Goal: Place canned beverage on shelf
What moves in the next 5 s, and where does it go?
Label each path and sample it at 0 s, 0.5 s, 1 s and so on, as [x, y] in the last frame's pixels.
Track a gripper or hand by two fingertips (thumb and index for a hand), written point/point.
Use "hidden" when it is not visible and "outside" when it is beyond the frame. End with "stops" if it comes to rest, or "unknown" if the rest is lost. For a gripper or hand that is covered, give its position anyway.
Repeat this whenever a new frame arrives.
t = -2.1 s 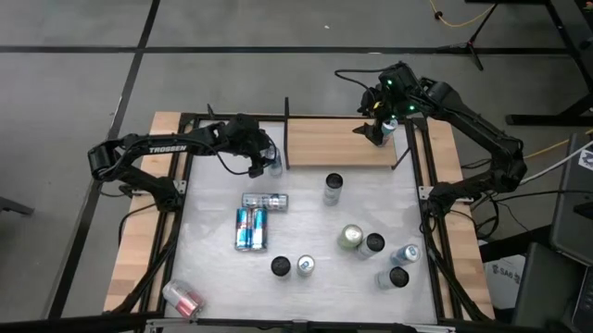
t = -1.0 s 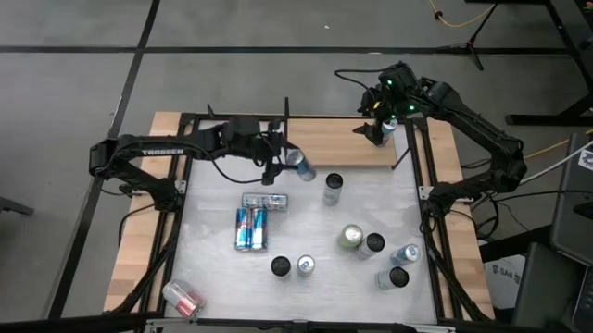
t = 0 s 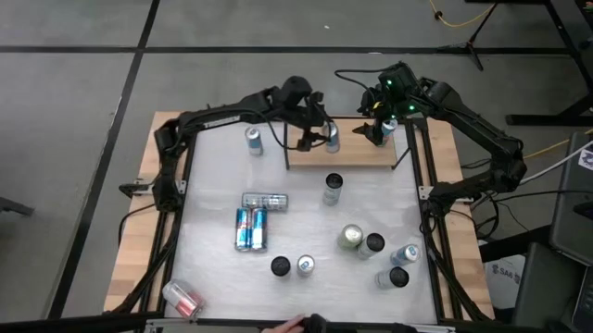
robot's left gripper: [334, 125]/[331, 138] [329, 131]/[327, 143] [329, 130]/[326, 145] [331, 130]/[328, 148] [333, 128]/[330, 149] [308, 120]/[306, 141] [281, 127]/[281, 148] [281, 141]/[282, 161] stops
robot's right gripper: [353, 131]/[358, 112] [353, 131]/[358, 112] [353, 131]/[358, 112] [353, 131]/[358, 112] [350, 127]/[355, 108] [345, 119]/[350, 99] [331, 142]/[326, 120] [325, 147]/[320, 128] [326, 149]/[320, 129] [328, 152]/[322, 134] [327, 149]/[323, 136]

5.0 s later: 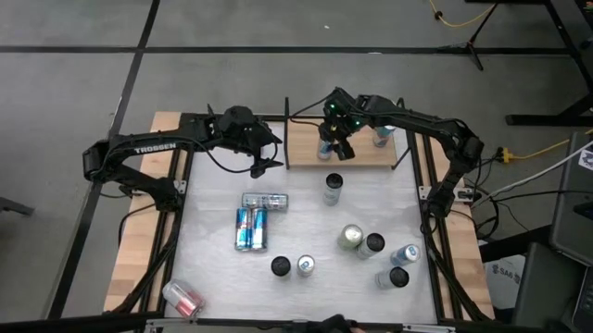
blue and silver drink can: [325, 145] [335, 134] [351, 123] [366, 111] stops
hand on the right: [355, 331]/[352, 328] [372, 328]/[370, 318] outside outside outside outside outside outside outside outside outside
robot's right gripper: [327, 149]/[323, 136] [336, 136]/[335, 123] [354, 117]/[358, 105] [362, 113]/[369, 102] [361, 112]/[369, 103] [363, 109]/[373, 102] [363, 113]/[373, 106] stops

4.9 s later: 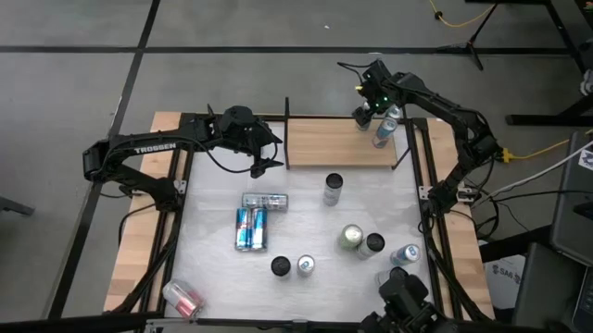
robot's right gripper: [360, 117]/[374, 107] [363, 108]/[377, 97] [378, 103]/[394, 91] [399, 107]/[418, 95] [401, 107]/[419, 95] [403, 107]/[420, 94] [398, 110]/[408, 102] [395, 112]/[400, 108] [397, 112]/[398, 111] [397, 116]/[397, 116] [392, 113]/[392, 113]

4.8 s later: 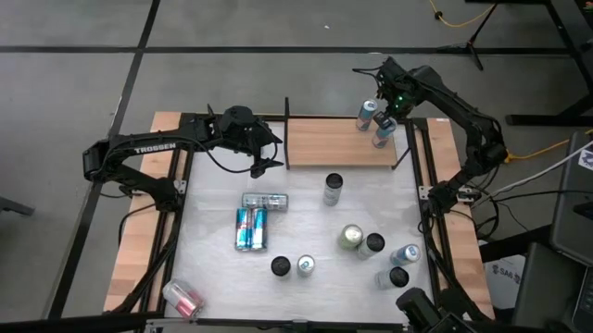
robot's left gripper: [283, 143]/[283, 163] [283, 143]/[283, 163] [283, 143]/[283, 163] [273, 129]/[281, 146] [256, 117]/[267, 130] [242, 118]/[255, 130] [242, 117]/[255, 129] [245, 122]/[258, 134] [248, 128]/[261, 141] stops
robot's right gripper: [395, 116]/[395, 116] [392, 112]/[392, 112] [395, 110]/[395, 110] [374, 105]/[374, 105] [358, 99]/[358, 99] [354, 99]/[360, 92] stops

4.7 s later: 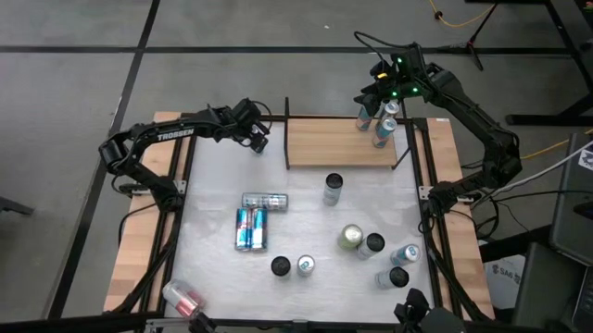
blue and silver drink can: [254, 142] [261, 125] [268, 109] [283, 102] [305, 116] [310, 144] [307, 150] stops
robot's left gripper: [248, 129]/[260, 138] [250, 131]/[259, 137] [259, 108]/[267, 116] [272, 74]/[280, 84] [304, 107]/[307, 118] [309, 134]/[310, 146] [307, 138]/[308, 150] [306, 135]/[308, 149] [306, 133]/[308, 150] [308, 129]/[311, 147] [291, 114]/[295, 133]
robot's right gripper: [355, 99]/[361, 92] [355, 99]/[361, 92] [355, 99]/[361, 92] [355, 99]/[361, 92] [355, 99]/[361, 92] [355, 99]/[361, 92] [355, 99]/[362, 92] [355, 99]/[362, 92] [355, 99]/[362, 92] [353, 101]/[359, 93] [337, 110]/[341, 99]

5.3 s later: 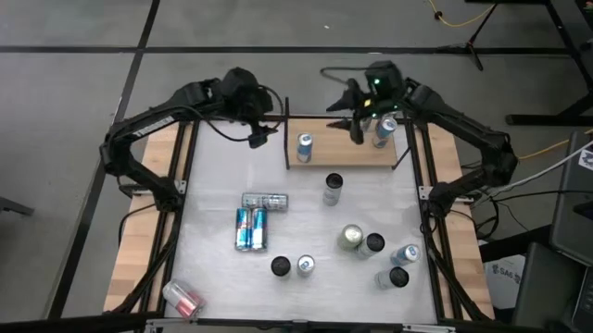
blue and silver drink can: [305, 148] [305, 148] [305, 148] [305, 148] [305, 148] [305, 148] [307, 147] [316, 144] [326, 140] [343, 132] [361, 128]
robot's left gripper: [272, 111]/[276, 131] [269, 127]/[273, 146] [271, 133]/[275, 151] [272, 132]/[276, 150] stops
robot's right gripper: [326, 126]/[326, 113] [306, 143]/[304, 129] [304, 145]/[302, 132] [304, 145]/[302, 130] [304, 148]/[301, 127] [304, 151]/[301, 131] [304, 150]/[302, 132] [306, 146]/[306, 134] [320, 140]/[322, 128] [339, 128]/[343, 117] [361, 123]/[370, 113]

